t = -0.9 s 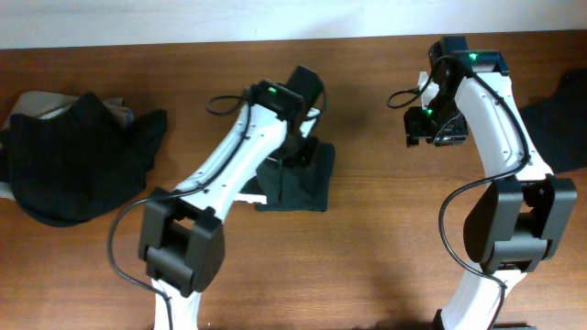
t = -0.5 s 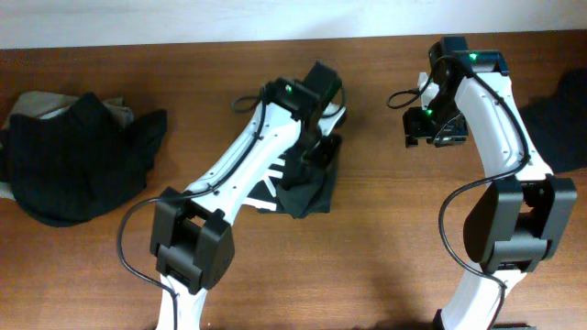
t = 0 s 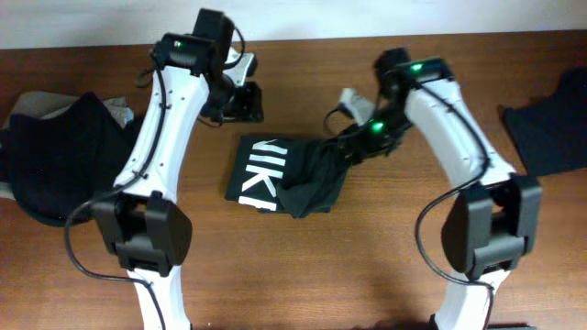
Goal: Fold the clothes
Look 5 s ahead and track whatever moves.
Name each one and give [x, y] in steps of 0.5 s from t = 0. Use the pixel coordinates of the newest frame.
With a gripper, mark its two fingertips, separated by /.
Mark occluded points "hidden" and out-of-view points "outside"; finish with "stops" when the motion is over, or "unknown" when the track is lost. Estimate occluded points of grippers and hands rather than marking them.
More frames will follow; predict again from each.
black T-shirt with white NIKE lettering: [286, 175] [285, 178] [292, 179] [292, 179] [291, 190] [291, 190] [250, 165] [142, 115] [91, 122] [108, 113] [126, 105]
robot's left gripper: [243, 119]/[264, 119] [238, 175]/[259, 174] [237, 170]/[261, 168] [239, 151]/[256, 151] [225, 199]/[244, 198] [265, 126]/[295, 132] [300, 156]/[301, 156] [104, 83]/[106, 82] [55, 89]/[57, 87] [84, 73]/[84, 70] [101, 76]/[102, 74]
robot's right gripper: [338, 164]/[358, 157] [316, 202]/[316, 201] [368, 188]/[382, 186] [325, 210]/[338, 207] [352, 150]/[372, 144] [351, 163]/[390, 152] [354, 165]/[393, 155] [381, 158]/[422, 156] stops

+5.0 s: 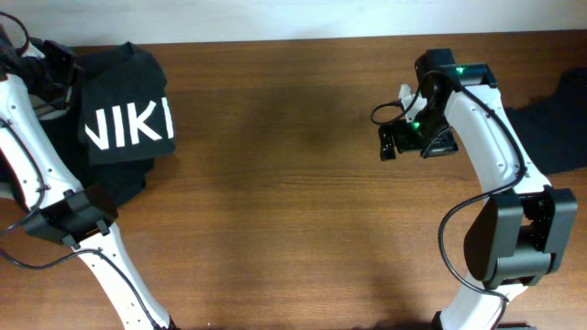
black T-shirt with white NIKE lettering: [126, 105] [127, 109] [106, 142] [94, 150] [89, 151] stops
robot's left gripper: [101, 76]/[102, 74] [115, 96]/[117, 94] [81, 117]/[83, 115] outside/[18, 86] [166, 121]/[214, 120] [150, 167]/[203, 169] [154, 218]/[205, 221] [155, 219]/[206, 222] [155, 219]/[206, 222] [154, 219]/[205, 222] [154, 205]/[205, 207]
robot's right gripper: [383, 158]/[424, 155] [383, 158]/[425, 155] [383, 159]/[425, 156] [383, 160]/[425, 157] [378, 133]/[417, 133] [420, 166]/[468, 169] [414, 180]/[460, 184] [429, 200]/[479, 202] [420, 199]/[468, 200] stops

